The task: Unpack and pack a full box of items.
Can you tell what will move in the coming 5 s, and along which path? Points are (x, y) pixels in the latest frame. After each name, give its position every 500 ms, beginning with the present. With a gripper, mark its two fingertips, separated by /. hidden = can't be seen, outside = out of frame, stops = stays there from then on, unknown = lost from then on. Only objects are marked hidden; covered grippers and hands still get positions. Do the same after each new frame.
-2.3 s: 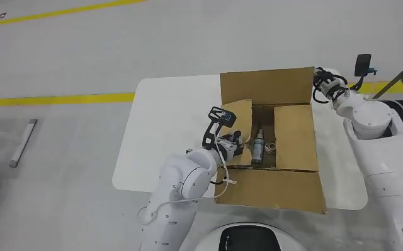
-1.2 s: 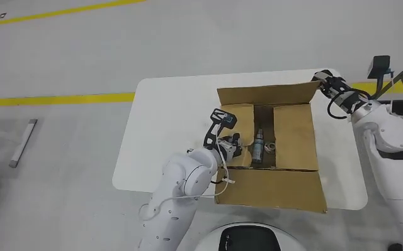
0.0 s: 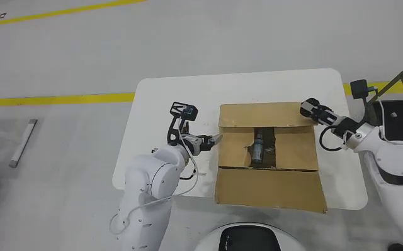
brown cardboard box: (269, 149) (269, 149) (269, 149) (269, 149) (269, 149) (269, 148) (269, 145) (269, 140) stops
robot's left gripper: (186, 127)/(224, 138) (185, 128)/(222, 138) (183, 131)/(220, 144) (173, 137)/(208, 155) (169, 147)/(202, 171) (188, 167)/(215, 202) (195, 156)/(223, 192) (199, 128)/(229, 158) (199, 125)/(229, 153) (196, 123)/(226, 151) (174, 117)/(210, 141)
robot's right gripper: (300, 103)/(300, 103) (295, 110)/(295, 110) (292, 113)/(292, 113) (289, 114)/(289, 114) (287, 117)/(287, 117) (285, 117)/(286, 117) (287, 116)/(288, 116) (311, 91)/(313, 91) (297, 106)/(297, 106) (282, 120)/(282, 120) (281, 120)/(282, 120)

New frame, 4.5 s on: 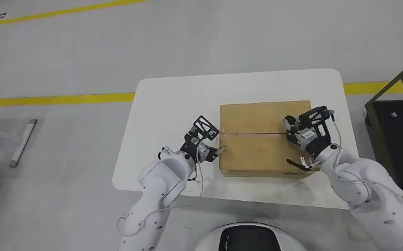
clear tape strip: (205, 144) (205, 144) (205, 144) (205, 144) (205, 144) (207, 142) (209, 137) (209, 132) (211, 130) (220, 128) (236, 128)
robot's left gripper: (196, 123)/(226, 151) (174, 117)/(210, 141) (174, 125)/(208, 149) (181, 137)/(213, 159) (188, 140)/(219, 161) (192, 139)/(224, 158) (189, 129)/(224, 142) (188, 120)/(224, 129) (190, 113)/(227, 120) (202, 101)/(241, 111) (227, 102)/(266, 118)
robot's right gripper: (282, 120)/(282, 120) (281, 120)/(282, 120) (281, 119)/(282, 119) (284, 119)/(285, 119) (285, 119)/(286, 119) (284, 121)/(285, 121) (282, 121)/(282, 121) (281, 119)/(281, 119) (280, 119)/(280, 118) (289, 114)/(290, 114) (328, 103)/(328, 103)

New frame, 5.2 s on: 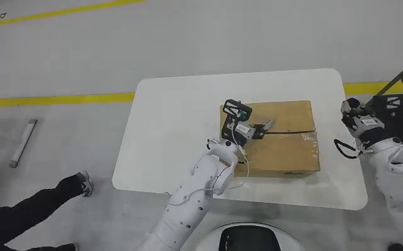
clear tape strip: (244, 129) (251, 129) (257, 130) (261, 130) (262, 131) (264, 132) (265, 131) stops
robot's left gripper: (238, 103)/(277, 122) (264, 107)/(304, 133) (264, 97)/(308, 121) (211, 93)/(256, 105) (188, 103)/(231, 112) (182, 102)/(225, 110) (178, 103)/(221, 110) (178, 103)/(220, 111) (178, 104)/(220, 112) (187, 104)/(230, 113) (223, 110)/(250, 119)
robot's right gripper: (342, 101)/(342, 101) (362, 104)/(365, 104) (355, 106)/(370, 112) (354, 92)/(336, 119) (351, 90)/(329, 118) (313, 111)/(315, 135) (294, 119)/(303, 140) (292, 120)/(296, 129) (297, 122)/(297, 122) (311, 125)/(311, 125) (313, 129)/(313, 129)

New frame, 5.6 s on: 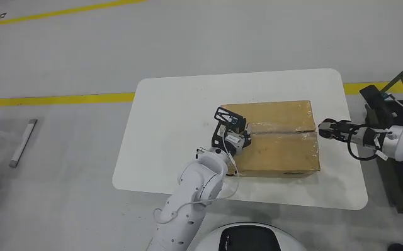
robot's left gripper: (245, 121)/(252, 125) (251, 128)/(253, 129) (259, 130)/(260, 130) (232, 110)/(260, 123) (158, 119)/(200, 126) (154, 121)/(196, 127) (161, 118)/(201, 126) (163, 116)/(203, 125) (166, 116)/(206, 125) (168, 115)/(209, 125) (175, 112)/(218, 122)
robot's right gripper: (317, 126)/(317, 126) (322, 120)/(322, 120) (334, 112)/(334, 112) (341, 93)/(341, 93) (295, 115)/(295, 115) (245, 126)/(246, 126) (258, 127)/(258, 127) (278, 126)/(278, 125) (302, 122)/(302, 122) (332, 118)/(332, 118) (376, 111)/(377, 111)

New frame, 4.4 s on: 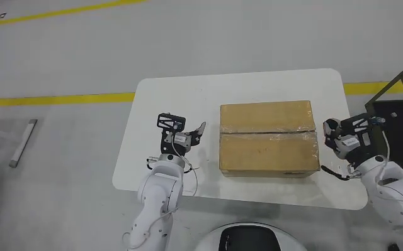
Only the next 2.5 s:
robot's left gripper: (167, 116)/(208, 125) (176, 112)/(218, 123) (172, 107)/(216, 116) (178, 110)/(221, 122) (176, 115)/(218, 122) (176, 115)/(218, 122)
robot's right gripper: (322, 123)/(322, 123) (372, 107)/(372, 107) (381, 122)/(381, 122) (381, 124)/(381, 124) (371, 126)/outside (357, 131)/outside

